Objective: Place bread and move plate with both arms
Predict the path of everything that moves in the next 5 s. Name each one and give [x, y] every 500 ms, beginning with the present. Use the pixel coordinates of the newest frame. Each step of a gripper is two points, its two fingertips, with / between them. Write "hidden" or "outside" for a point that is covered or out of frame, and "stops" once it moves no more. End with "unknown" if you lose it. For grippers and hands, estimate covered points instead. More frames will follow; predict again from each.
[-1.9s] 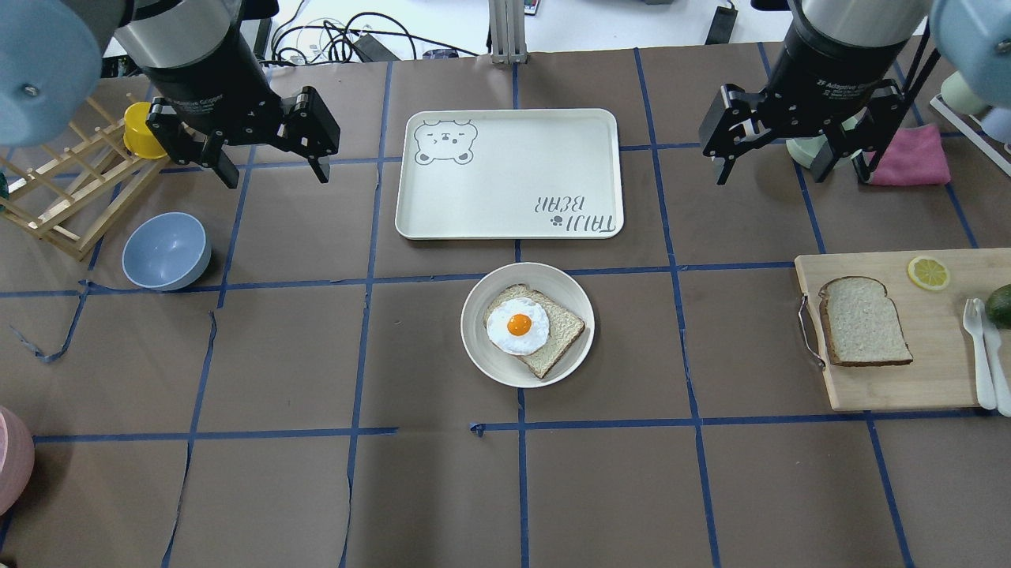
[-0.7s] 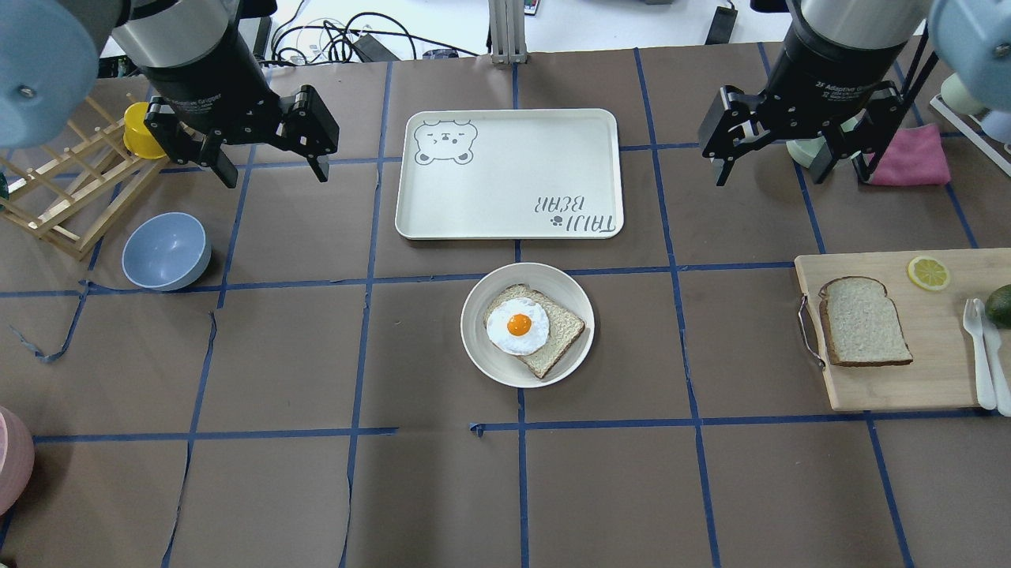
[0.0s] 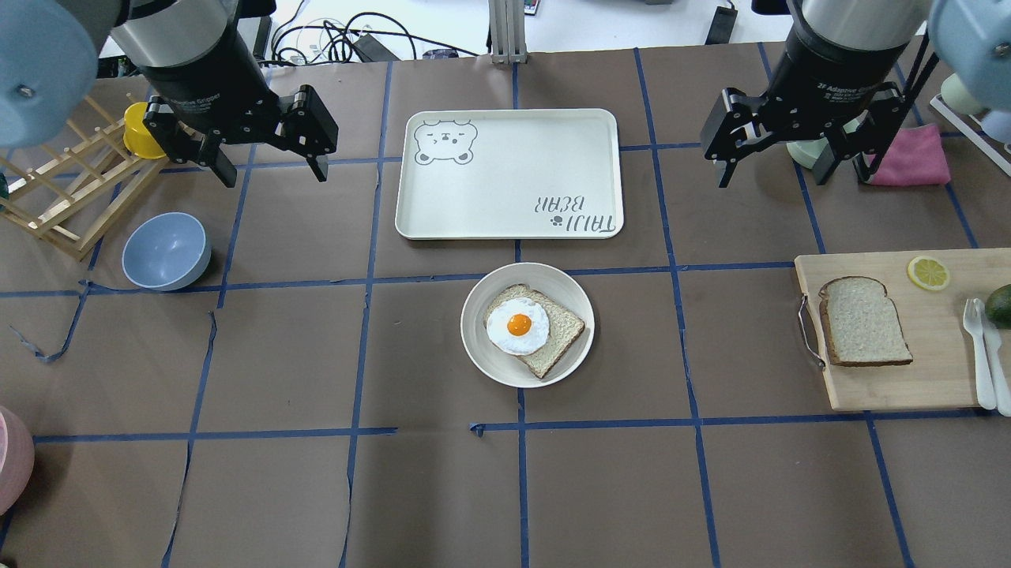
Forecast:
robot's right gripper: [724, 180]/[813, 179] [722, 180]/[811, 179] [722, 182]/[811, 181] [723, 182]/[812, 181] [723, 182]/[812, 180] [722, 182]/[811, 180] [722, 182]/[811, 180] [723, 182]/[812, 180] [727, 183]/[814, 182] [767, 220]/[846, 227] [790, 255]/[856, 263]

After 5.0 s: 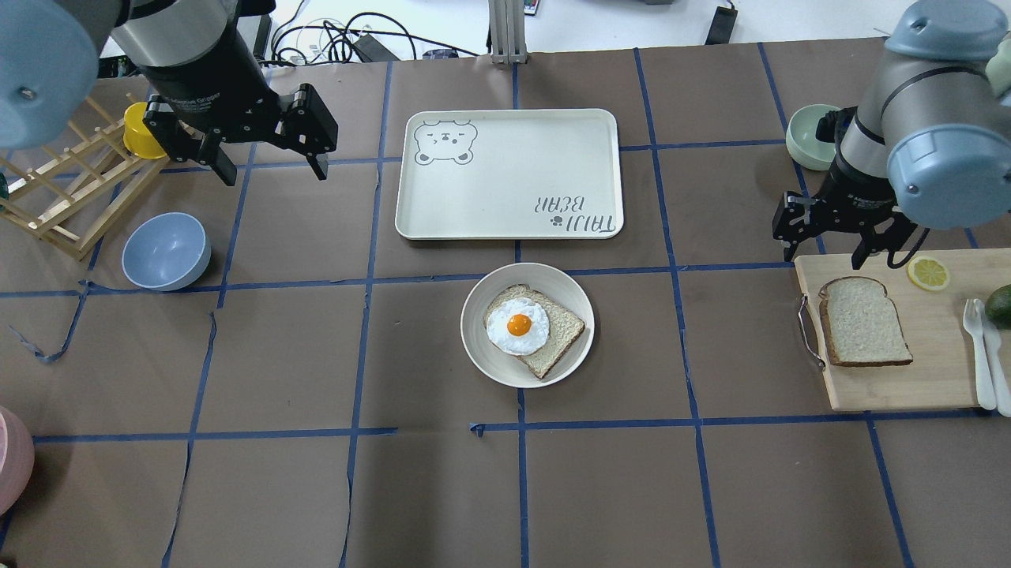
plain bread slice with dark crust: [864, 322] [864, 322] [864, 322] [864, 322] [864, 322] [863, 322] [863, 322] [864, 327] [849, 317] [823, 299] [739, 291]
robot's right gripper: [789, 253]/[856, 262] [807, 274]/[850, 282] [807, 280]/[845, 287] [817, 289]/[853, 295] [821, 293]/[857, 300] [819, 293]/[853, 300] [831, 297]/[840, 299] [834, 303]/[844, 305] [849, 291]/[858, 293] [835, 268]/[845, 269] [735, 255]/[744, 257]

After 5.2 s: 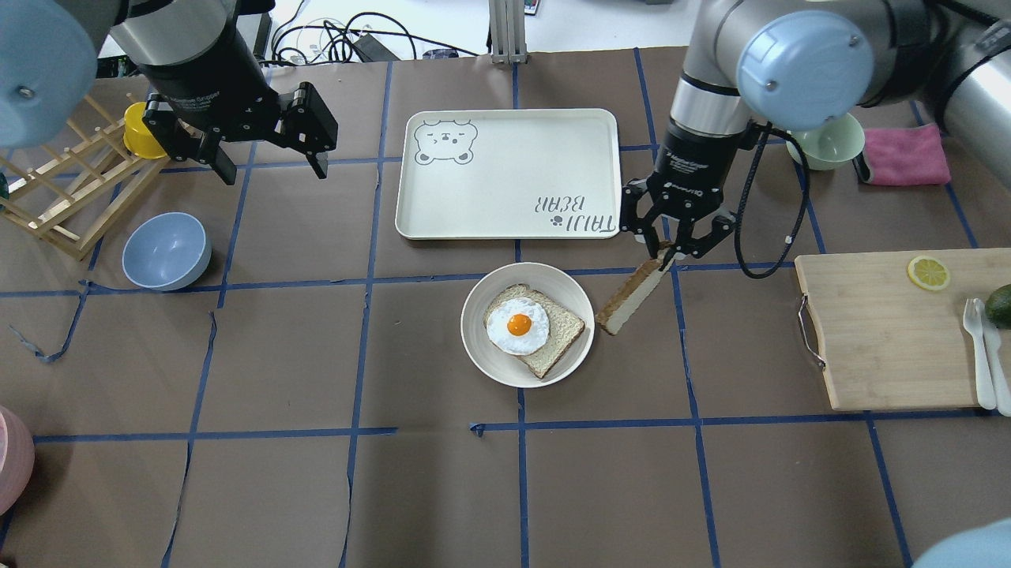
plain bread slice with dark crust: [635, 292] [562, 318] [550, 335] [547, 342] [538, 331] [534, 317] [529, 310] [526, 323] stops
robot's right gripper: [660, 265]/[668, 268] [582, 294]/[589, 298] [573, 311]/[580, 315] [573, 320]/[579, 324] [561, 308]/[567, 313] [553, 283]/[559, 288] [547, 276]/[550, 279] [512, 284]/[528, 299] [513, 260]/[544, 287] [542, 205]/[593, 238] [582, 184]/[647, 208]

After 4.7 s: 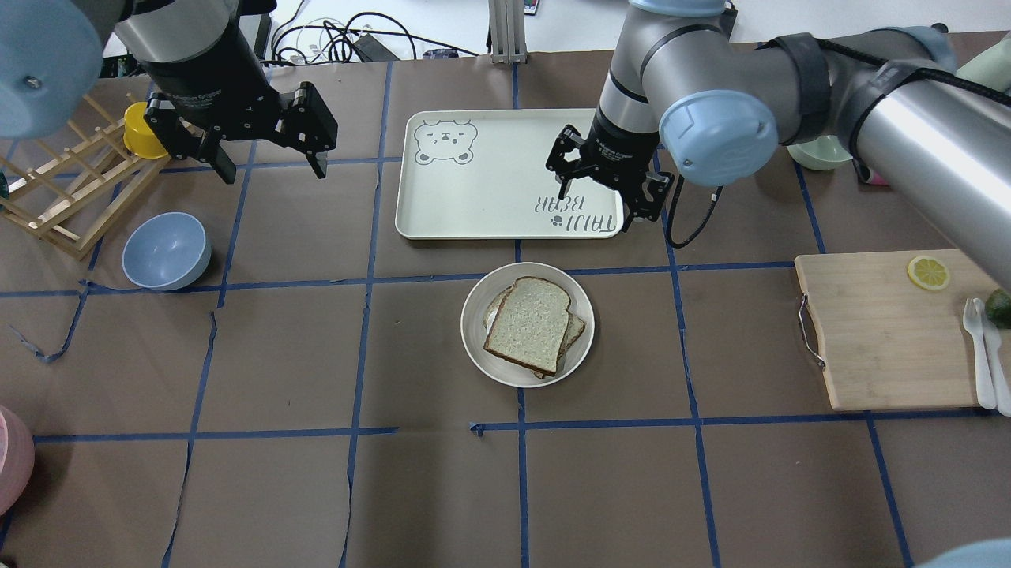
plain bread slice with dark crust: [528, 325] [528, 325] [528, 325] [528, 325] [528, 325] [528, 325] [524, 325] [519, 322] [519, 306] [521, 260] [520, 209]
round white plate: [528, 323] [528, 323] [528, 323] [528, 323] [528, 323] [528, 323] [524, 324] [518, 321] [515, 306] [515, 262] [514, 211]
bread slice topped with fried egg: [534, 330] [534, 330] [534, 330] [534, 330] [534, 330] [534, 330] [531, 330] [525, 326] [523, 311] [523, 267] [522, 215]
robot's left gripper: [236, 177]/[320, 172] [271, 199]/[349, 190] [346, 249]/[413, 238] [393, 298]/[454, 288] [414, 321]/[469, 311] [428, 332]/[475, 325] [443, 334]/[467, 331] [453, 326]/[457, 326] [451, 311]/[454, 310] [453, 276]/[456, 275] [447, 215]/[449, 214]
robot's right gripper: [565, 196]/[622, 226] [588, 184]/[656, 205] [619, 185]/[693, 192] [622, 169]/[699, 174] [649, 166]/[731, 169] [666, 165]/[750, 165] [674, 167]/[759, 166] [683, 172]/[769, 167] [696, 172]/[784, 165] [697, 182]/[785, 176] [695, 184]/[783, 181]

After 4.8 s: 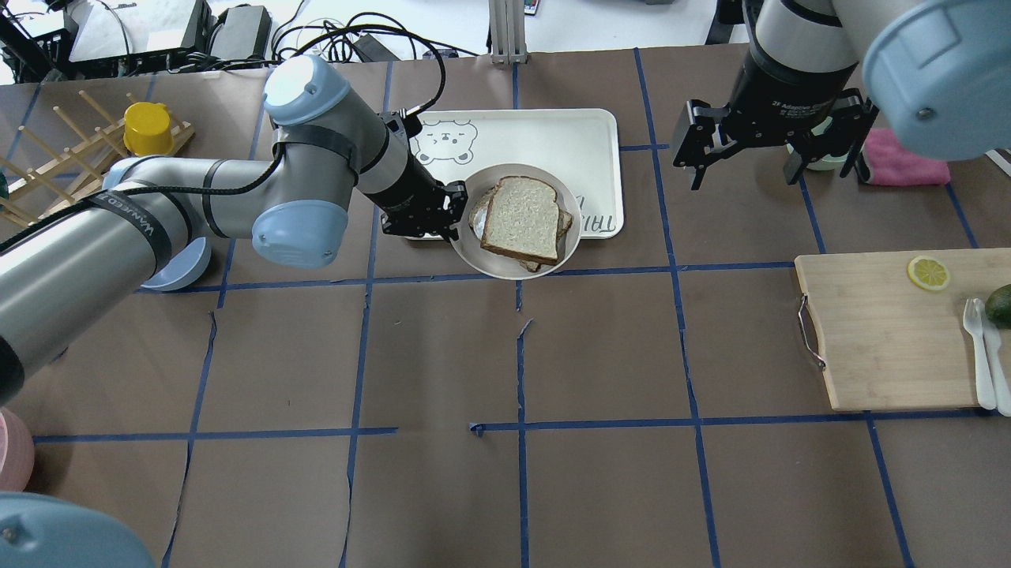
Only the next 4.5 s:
plain bread slice with dark crust: [521, 219] [517, 189] [513, 161] stops
round white plate: [515, 221] [512, 190] [509, 161] [509, 166] stops
bread slice topped with fried egg: [523, 226] [519, 195] [515, 166] [516, 170] stops
robot's left gripper: [452, 235]/[454, 234] [446, 185]/[449, 184] [451, 173]/[453, 172] [445, 180]/[458, 174] [407, 176]/[454, 156] [356, 177]/[420, 157] [298, 210]/[378, 191] [270, 240]/[353, 229] [268, 201]/[349, 191] [242, 200]/[325, 188]

